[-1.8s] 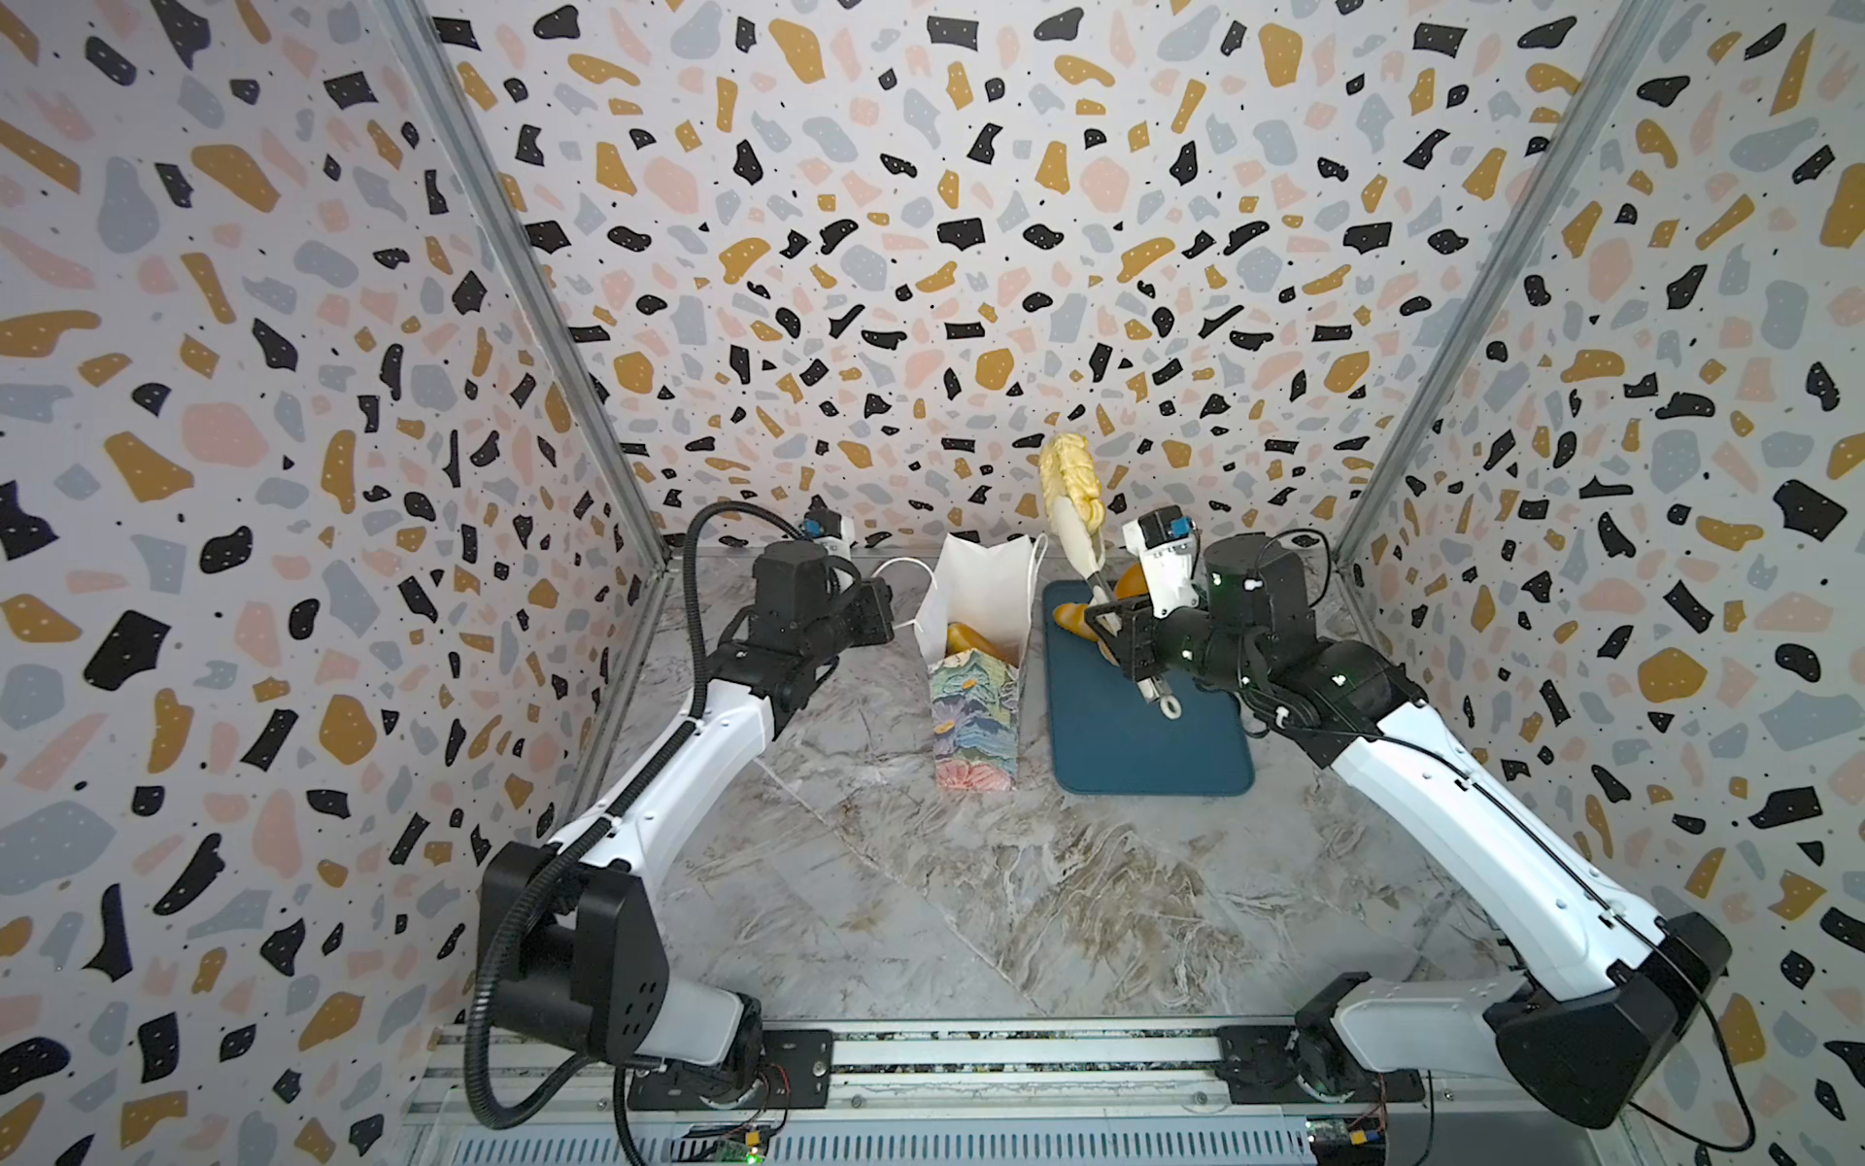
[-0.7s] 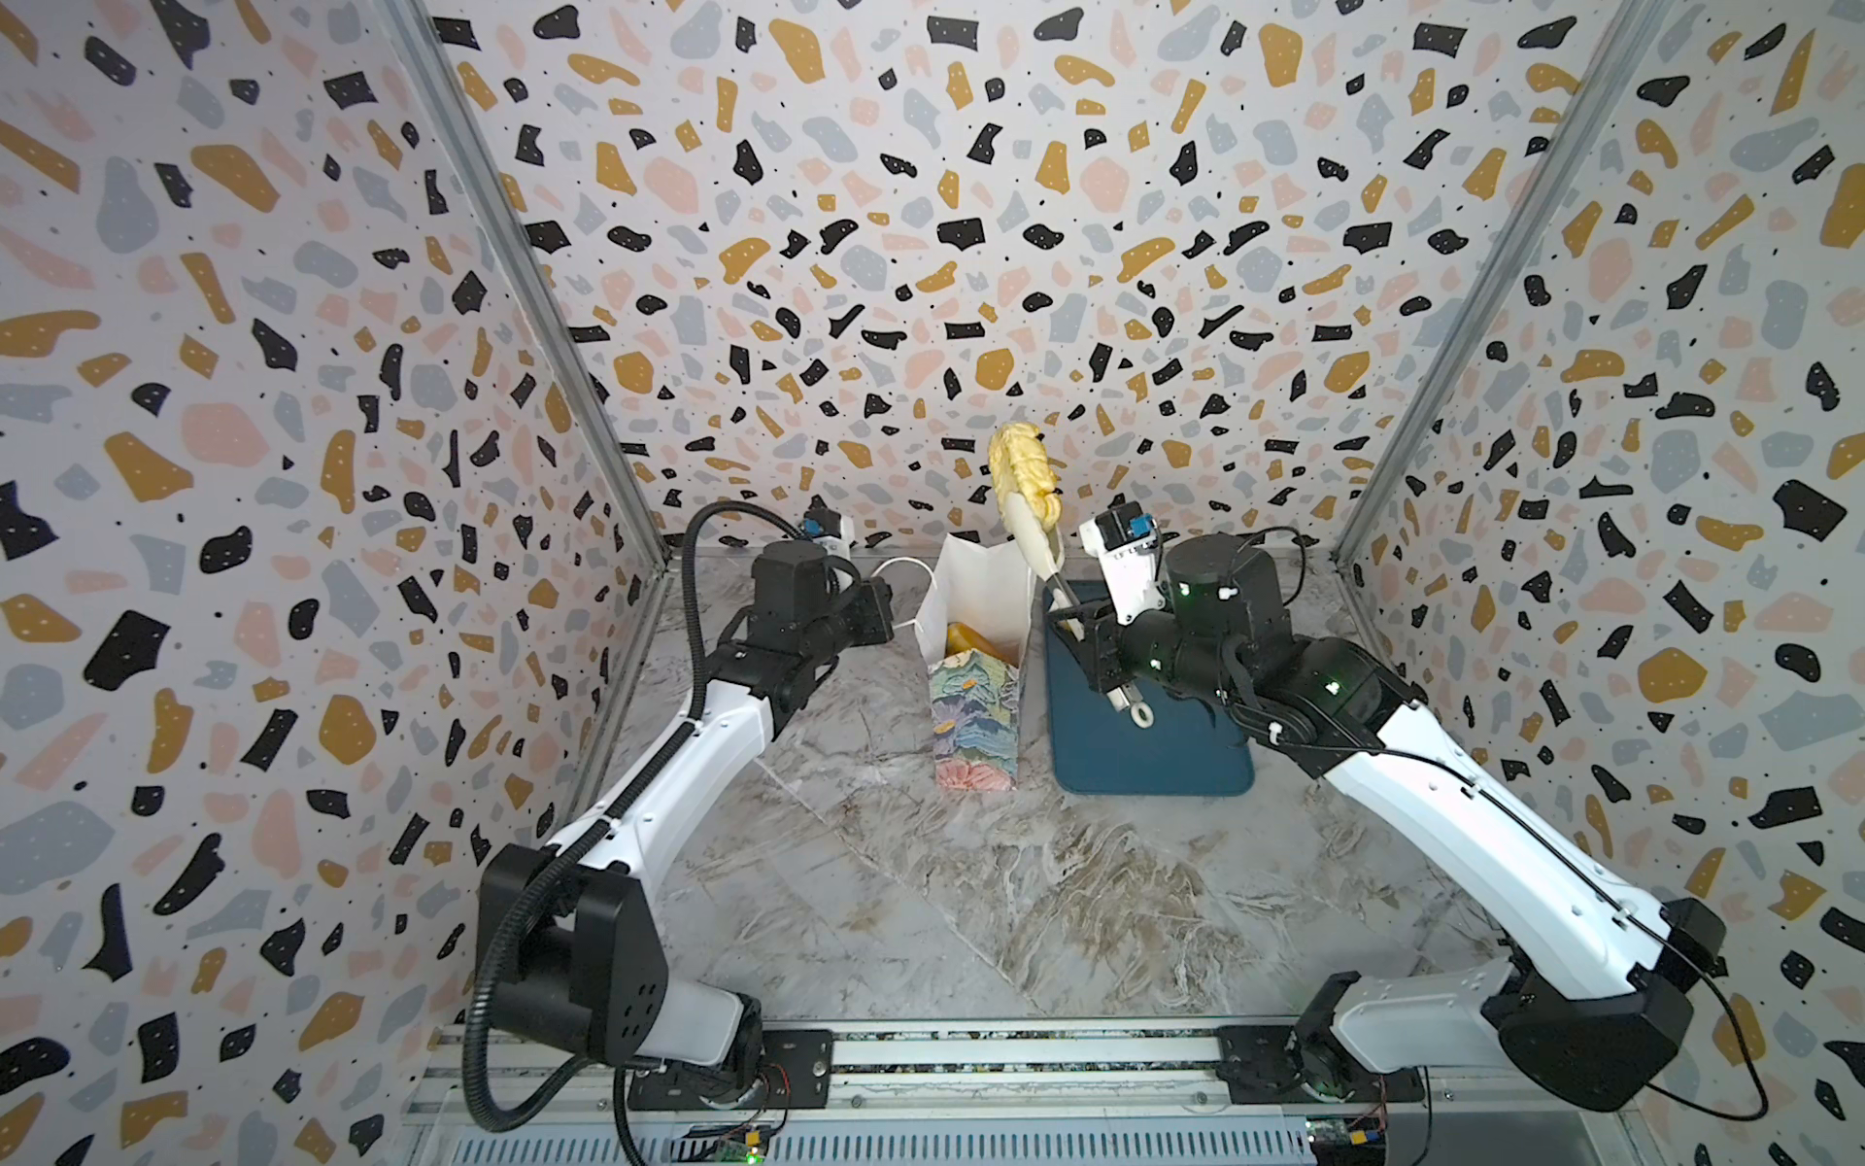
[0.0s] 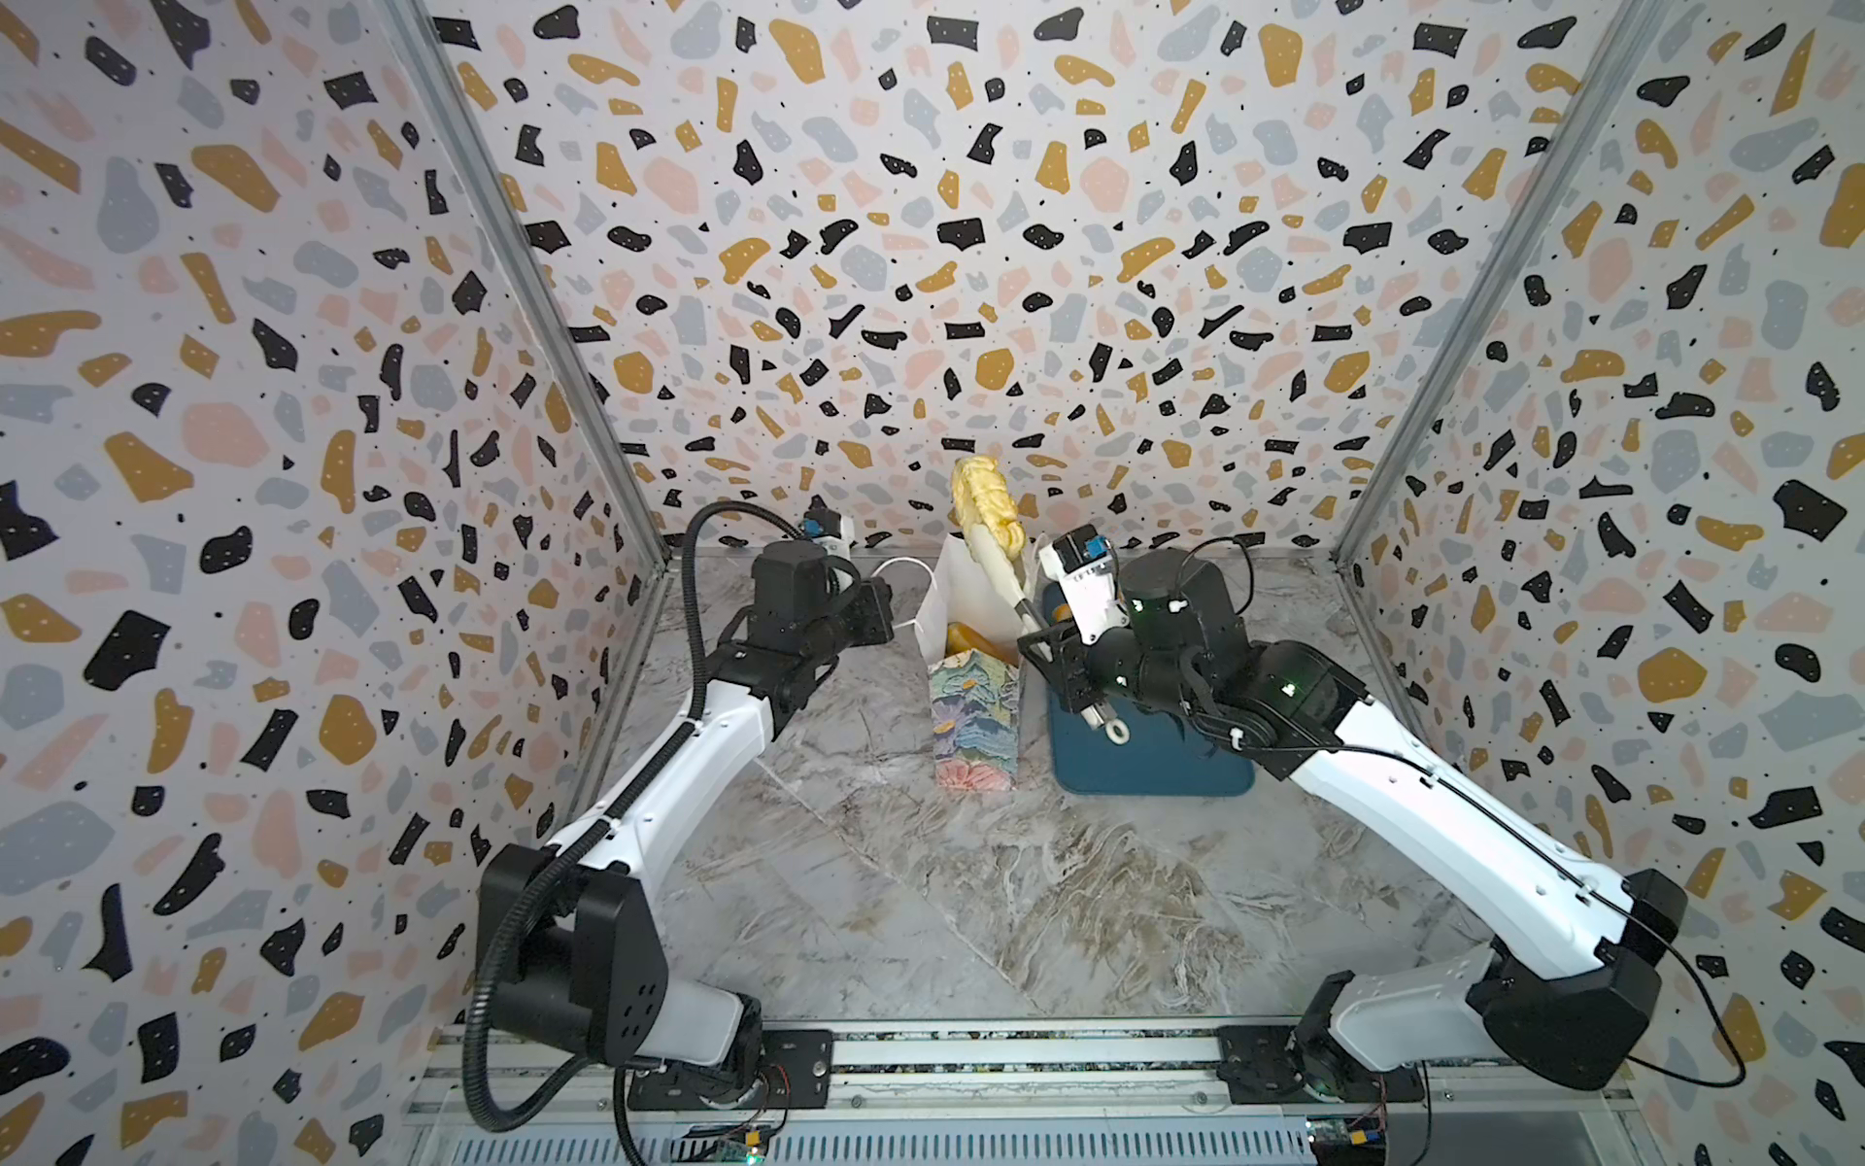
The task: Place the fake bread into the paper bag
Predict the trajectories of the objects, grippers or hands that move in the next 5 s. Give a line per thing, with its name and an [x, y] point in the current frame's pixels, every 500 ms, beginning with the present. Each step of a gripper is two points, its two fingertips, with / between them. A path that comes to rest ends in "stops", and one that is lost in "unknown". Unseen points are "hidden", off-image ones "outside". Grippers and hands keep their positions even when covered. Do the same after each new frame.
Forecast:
pale long twisted bread: [988, 507] [982, 537] [987, 560] [991, 580] hidden hidden hidden hidden hidden hidden hidden
cream-tipped tongs: [1043, 630] [1038, 649] [1042, 665] [1046, 679] [1046, 676] [1051, 657] [1063, 645] [1097, 620] [1150, 609] [1176, 633] [1172, 659]
robot's right gripper: [1021, 645]/[1035, 638] [1022, 667]/[1036, 660] [1029, 691]/[1043, 684] [1029, 695]/[1050, 684] [1030, 693]/[1054, 681] [1028, 668]/[1052, 657] [1038, 655]/[1064, 642] [1067, 634]/[1094, 623] [1128, 616]/[1157, 609] [1154, 641]/[1185, 637] [1151, 668]/[1182, 665]

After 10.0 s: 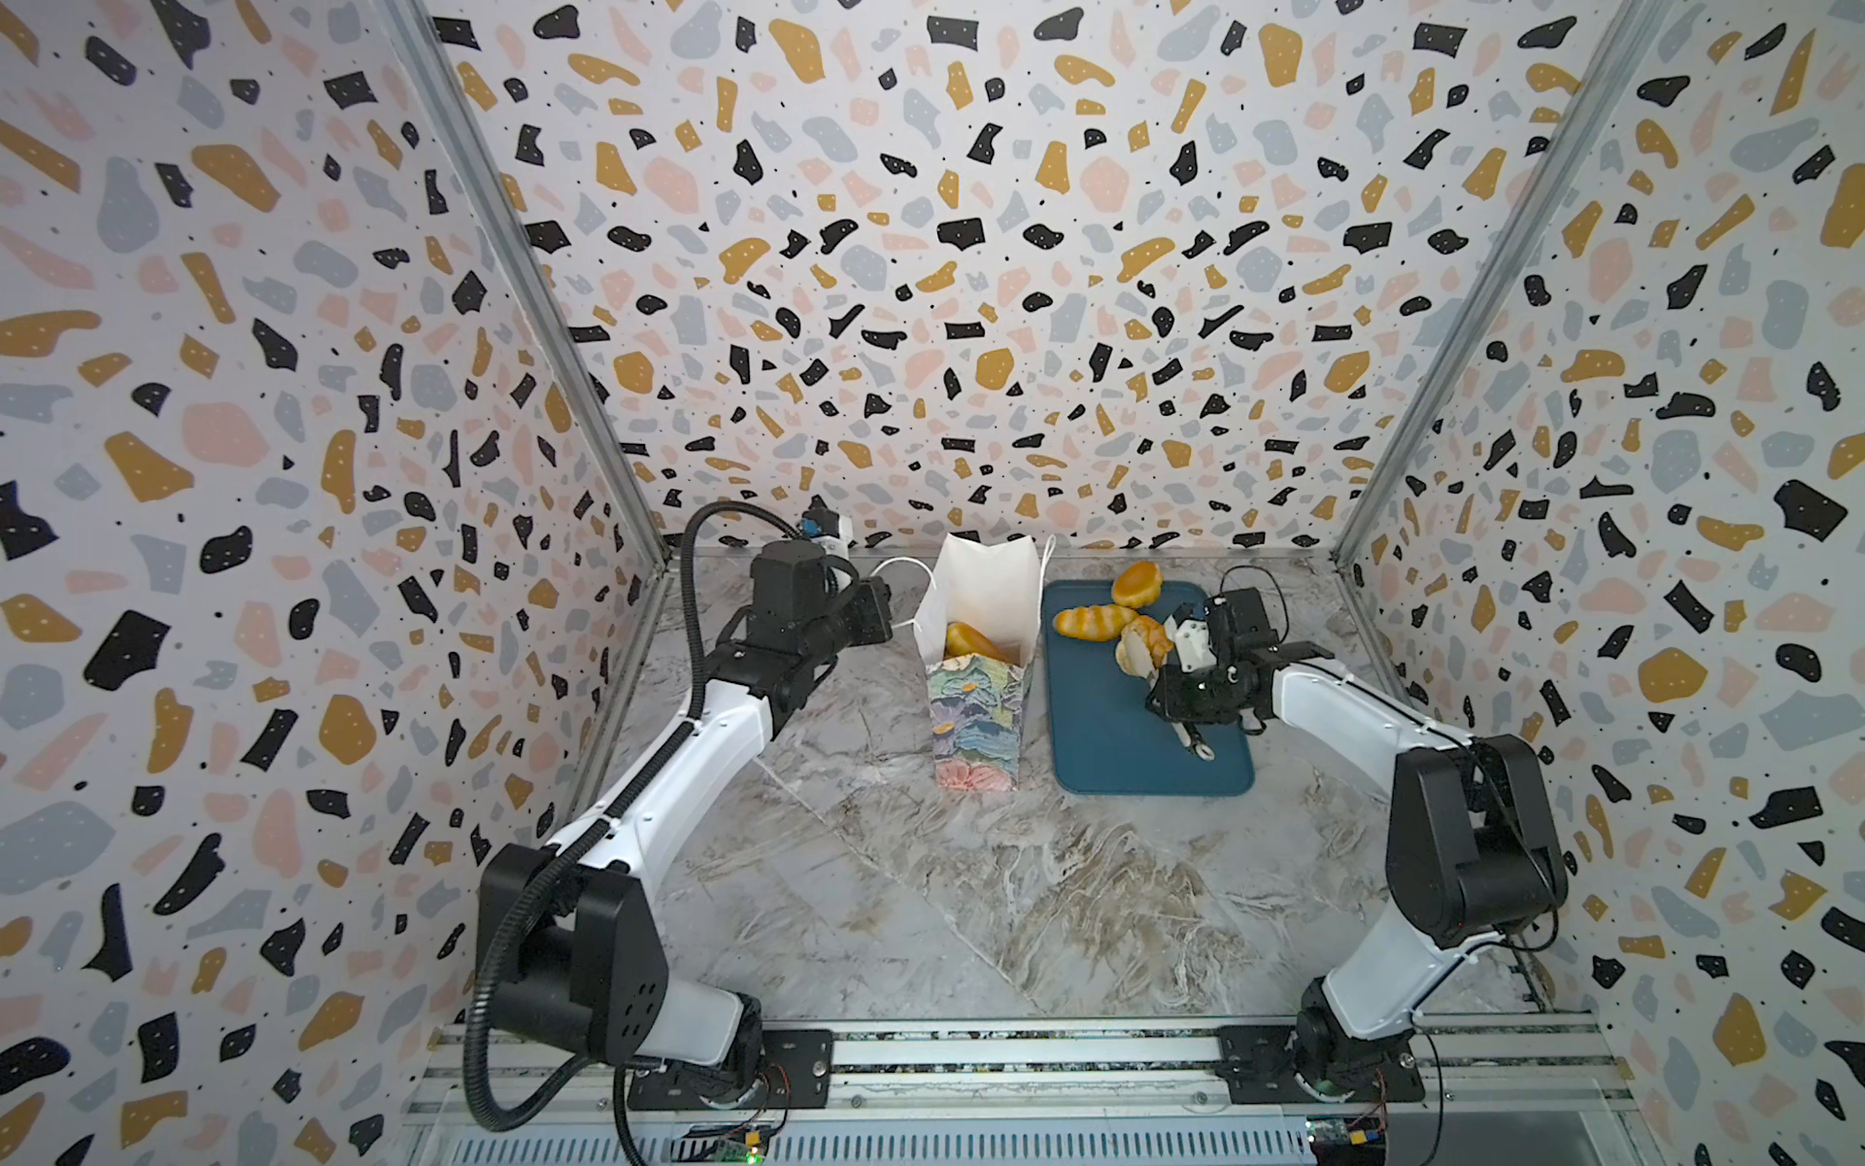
round golden bun: [1145, 644] [1153, 629] [1158, 612] [1148, 589] [1137, 557] [1120, 524] [1091, 489] [1051, 480] [1000, 503] [991, 537] [1001, 552]
cream-tipped tongs: [1166, 694] [1173, 686] [1179, 672] [1170, 656] [1161, 633] [1148, 609] [1125, 586] [1093, 578] [1049, 596] [1043, 619] [1049, 627]
robot's right gripper: [1148, 703]/[1161, 705] [1155, 690]/[1167, 693] [1158, 679]/[1170, 681] [1145, 673]/[1157, 675] [1136, 647]/[1148, 649] [1124, 609]/[1136, 610] [1096, 588]/[1109, 587] [1062, 589]/[1075, 586] [1023, 608]/[1036, 603] [1019, 636]/[1031, 631] [1026, 644]/[1050, 634]

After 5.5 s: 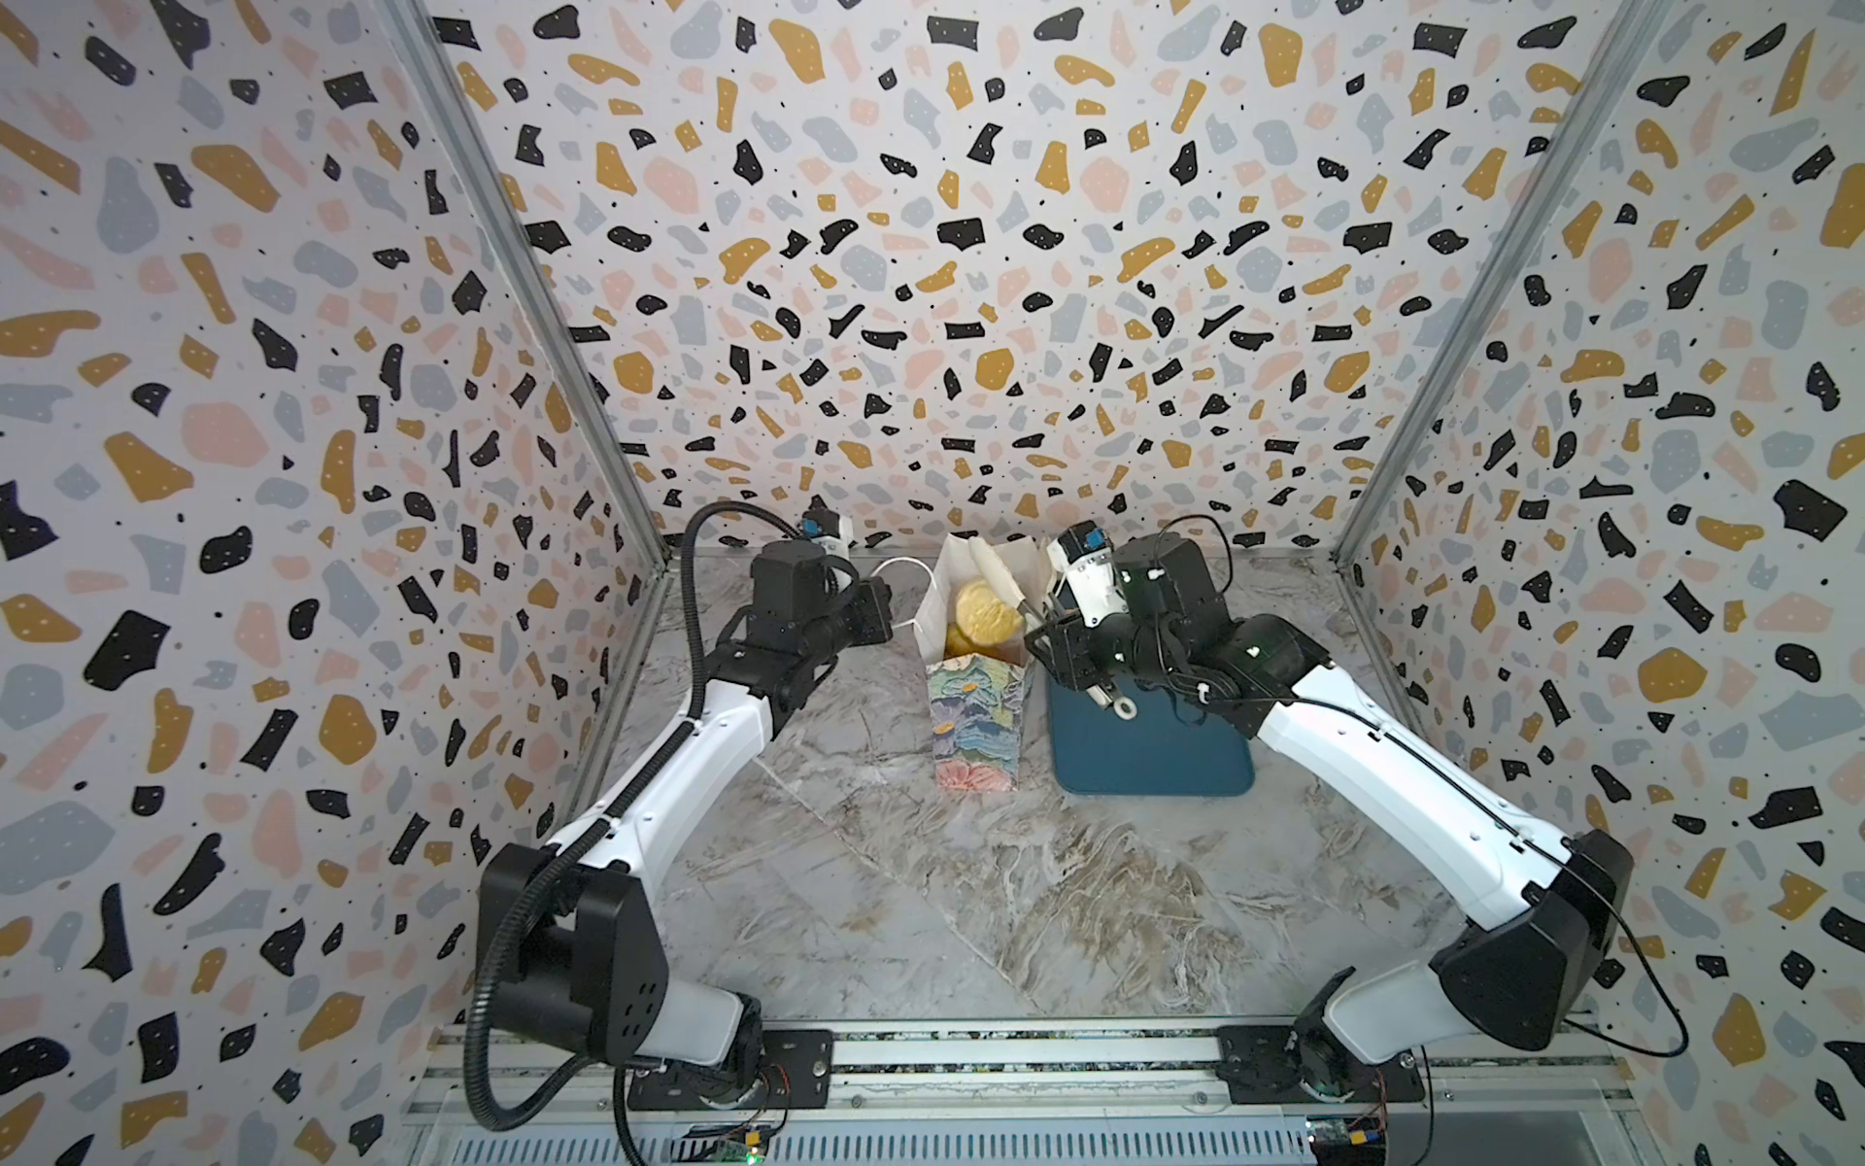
cream-tipped tongs: [1049, 624] [1055, 618] [1090, 596] [1147, 583] [1176, 597] [1186, 610] [1194, 626] [1188, 646] [1181, 641] [1174, 635] [1171, 623]
robot's right gripper: [1026, 642]/[1057, 631] [1031, 637]/[1062, 625] [1066, 609]/[1099, 600] [1130, 592]/[1161, 590] [1161, 603]/[1190, 606] [1172, 622]/[1198, 628] [1176, 638]/[1200, 646] [1164, 654]/[1185, 662] [1157, 644]/[1177, 652] [1153, 642]/[1171, 650] [1149, 628]/[1165, 636]

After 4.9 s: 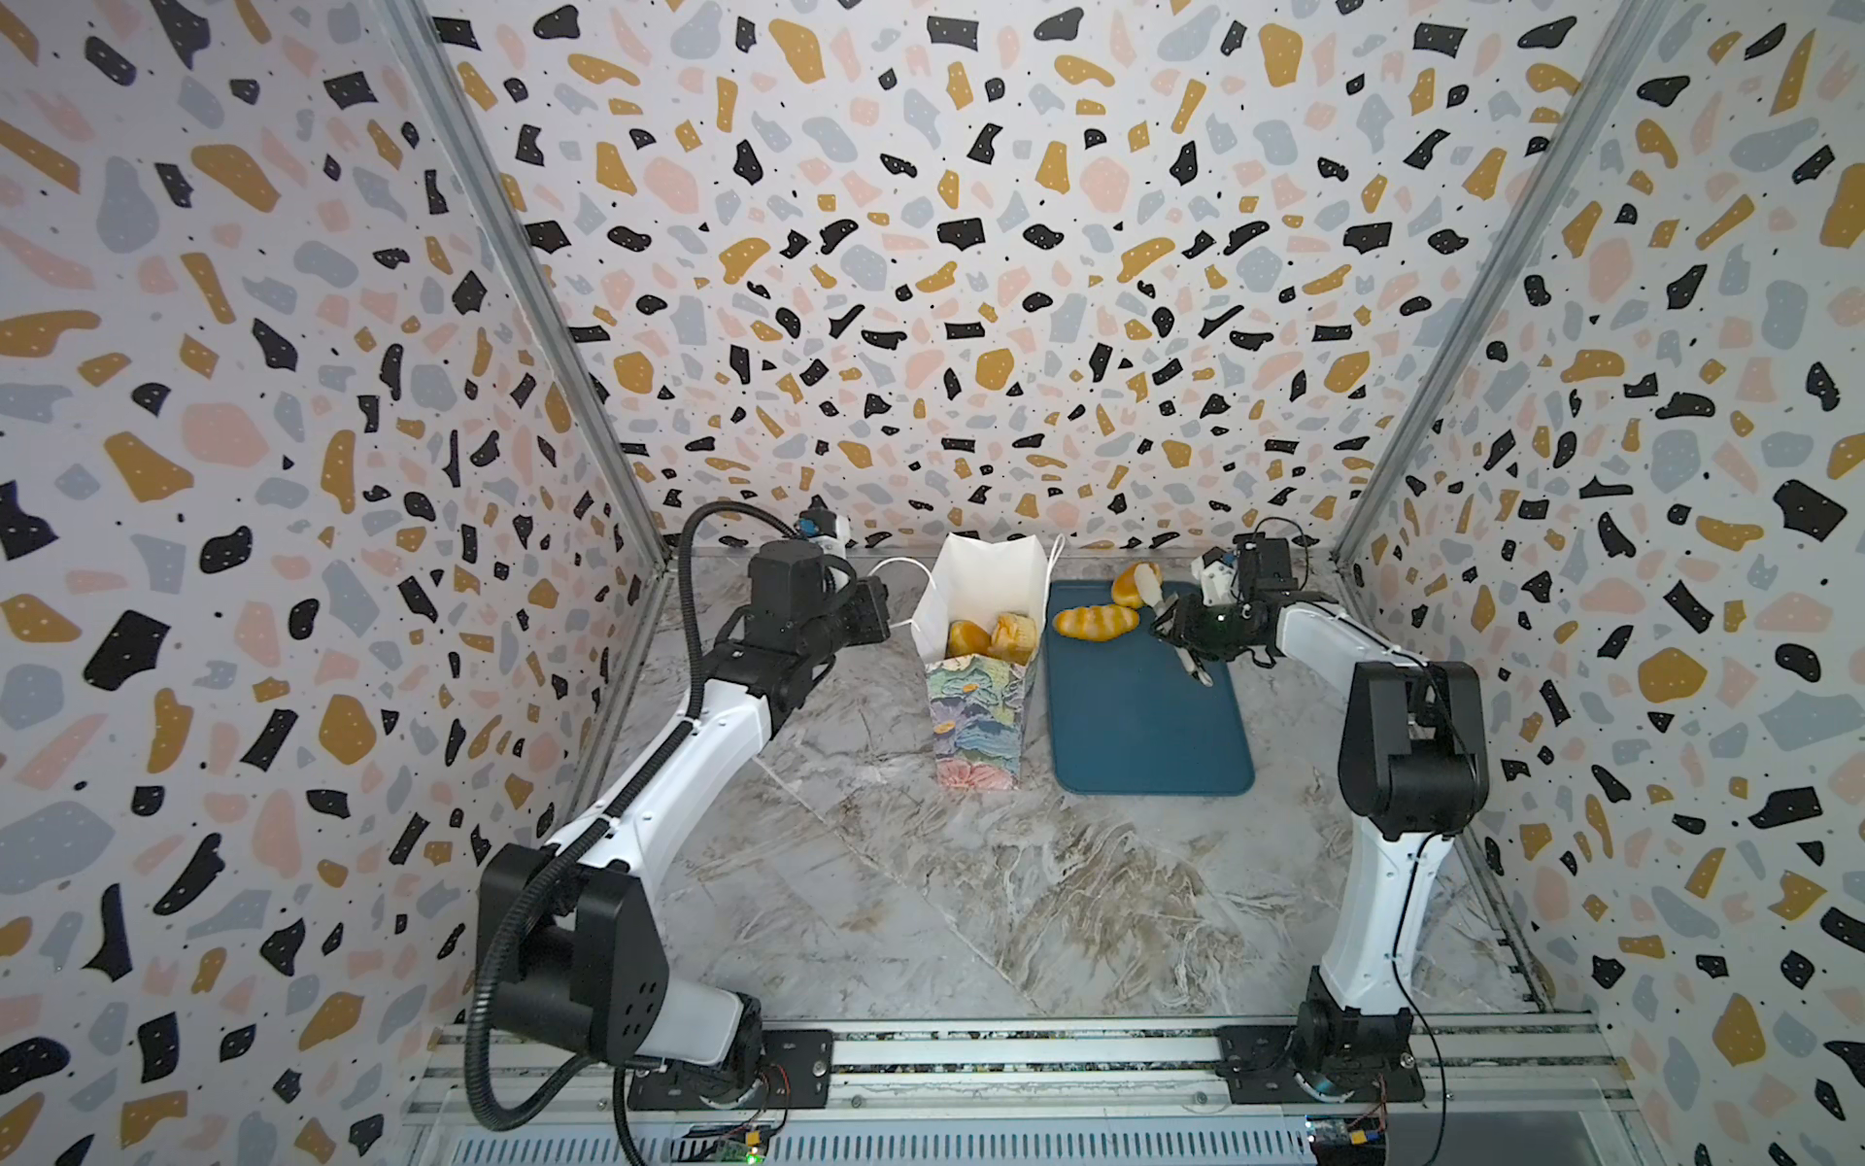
orange wedge-shaped bread: [1134, 583] [1131, 583] [1125, 583] [1125, 583] [1127, 585] [1131, 592] [1139, 593] [1149, 590] [1156, 584] [1152, 569] [1134, 545]

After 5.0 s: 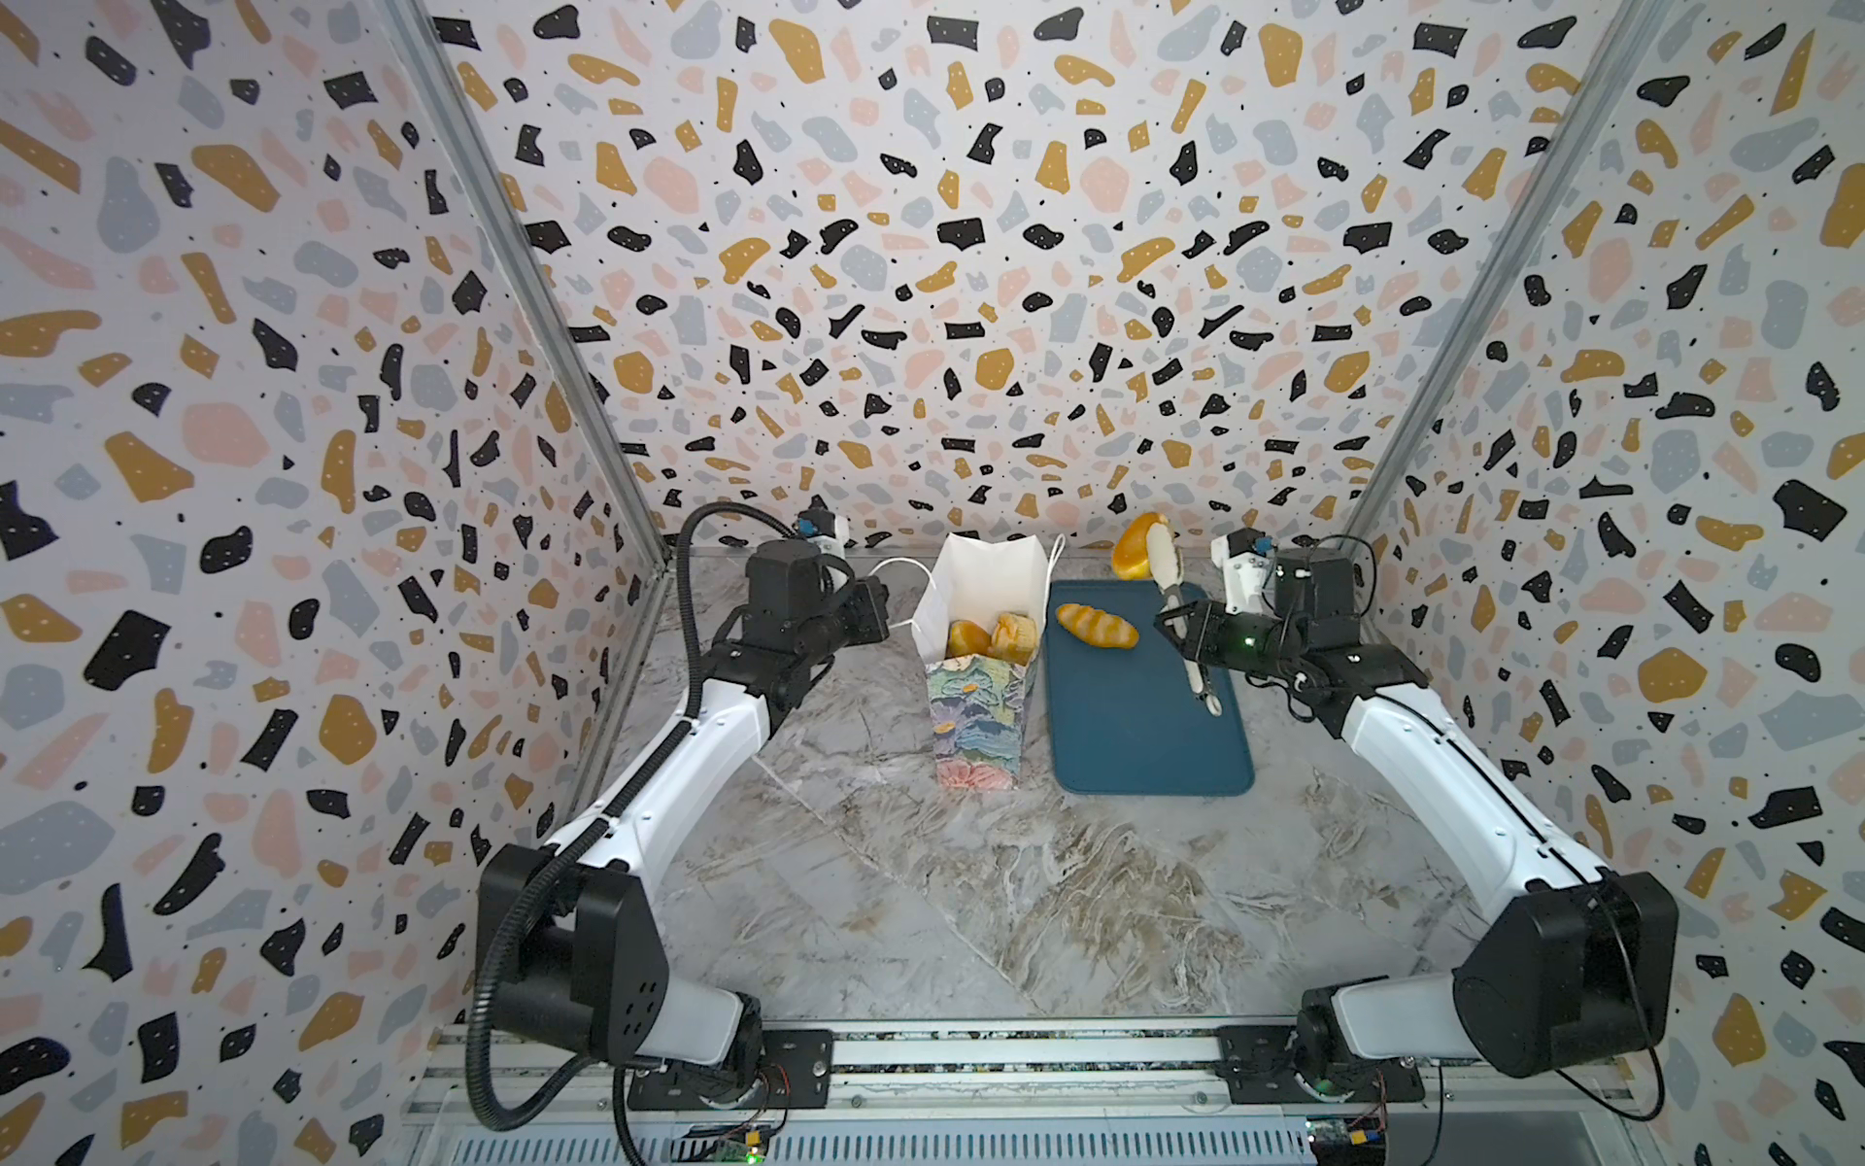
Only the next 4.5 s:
orange wedge-shaped bread: [1134, 545] [1115, 520] [1092, 498] [1060, 483] [1012, 493] [980, 521] [985, 556] [987, 625] [988, 653] [988, 653]
cream-tipped tongs: [1183, 618] [1167, 603] [1146, 587] [1119, 577] [1080, 581] [1052, 602] [1052, 619] [1054, 622] [1085, 589] [1143, 553]
robot's right gripper: [1158, 620]/[1168, 623] [1143, 606]/[1154, 608] [1116, 601]/[1127, 602] [1095, 581]/[1106, 580] [1052, 595]/[1063, 592] [1023, 619]/[1036, 614] [1030, 633]/[1043, 628] [1029, 641]/[1050, 633] [1046, 599]/[1070, 590] [1136, 552]/[1161, 547]

